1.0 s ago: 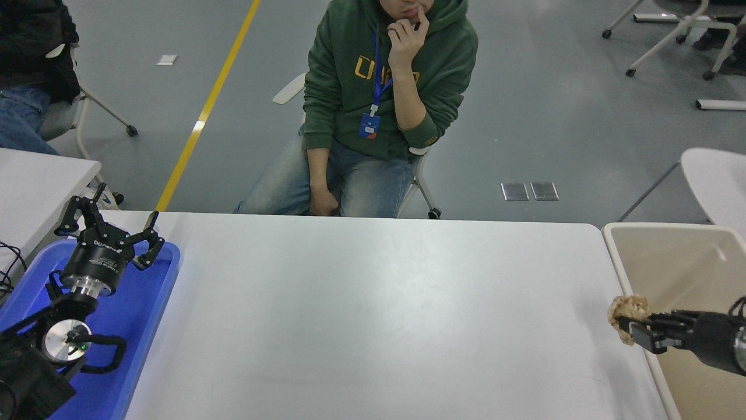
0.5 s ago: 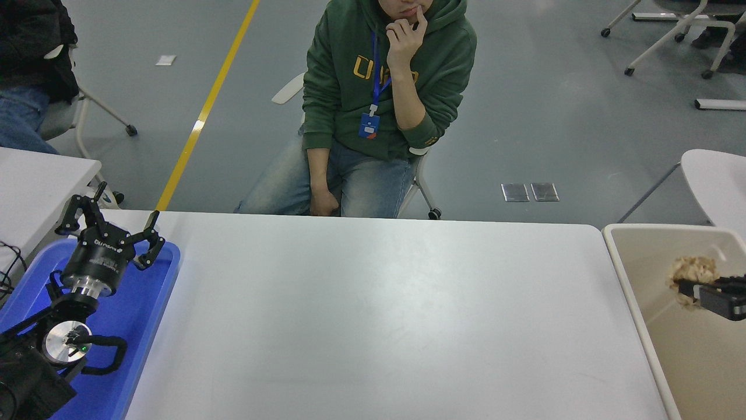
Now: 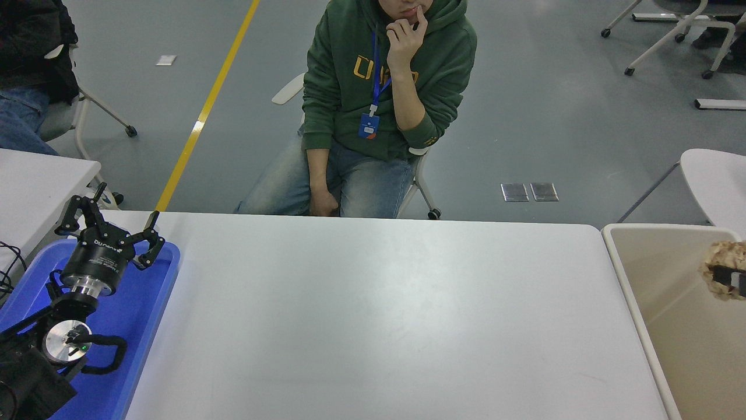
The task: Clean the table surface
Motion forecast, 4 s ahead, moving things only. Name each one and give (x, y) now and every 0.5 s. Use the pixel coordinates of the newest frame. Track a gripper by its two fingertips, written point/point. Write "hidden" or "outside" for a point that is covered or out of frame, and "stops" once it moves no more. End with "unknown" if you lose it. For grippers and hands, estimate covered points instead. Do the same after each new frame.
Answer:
crumpled brown paper ball: (726, 271) (739, 251) (739, 266) (737, 288) (735, 311) (725, 323) hidden hidden hidden
robot's right gripper: (716, 272)/(716, 272) (735, 253)/(735, 253) (740, 263)/(740, 263) (739, 283)/(739, 283) (738, 313)/(738, 313) (712, 305)/(745, 347) (699, 291)/(724, 334) (687, 249)/(700, 290) (608, 197)/(594, 236)

